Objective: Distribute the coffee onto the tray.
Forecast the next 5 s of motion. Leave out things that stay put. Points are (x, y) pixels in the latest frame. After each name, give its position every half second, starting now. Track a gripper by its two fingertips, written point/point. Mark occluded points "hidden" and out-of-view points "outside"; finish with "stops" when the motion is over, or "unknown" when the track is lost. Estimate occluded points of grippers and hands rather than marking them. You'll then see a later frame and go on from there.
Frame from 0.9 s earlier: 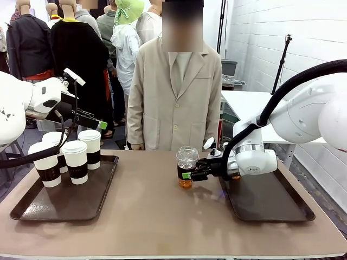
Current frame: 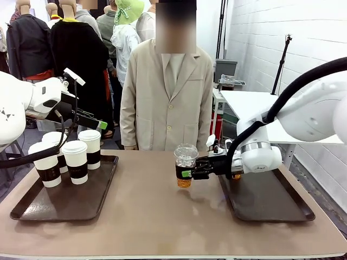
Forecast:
clear cup with black sleeve: (185, 166) (200, 168) (230, 173) (237, 175) (243, 178) (250, 181) (249, 182) stops
robot's right gripper: (185, 166)/(182, 173) (198, 168)/(198, 176) (227, 173)/(231, 182) (245, 174)/(249, 183) (248, 177)/(252, 186) (246, 180)/(251, 188) (245, 181)/(250, 189) (244, 182)/(249, 190) (245, 183)/(253, 194) (254, 186)/(261, 196) (263, 185)/(270, 196)

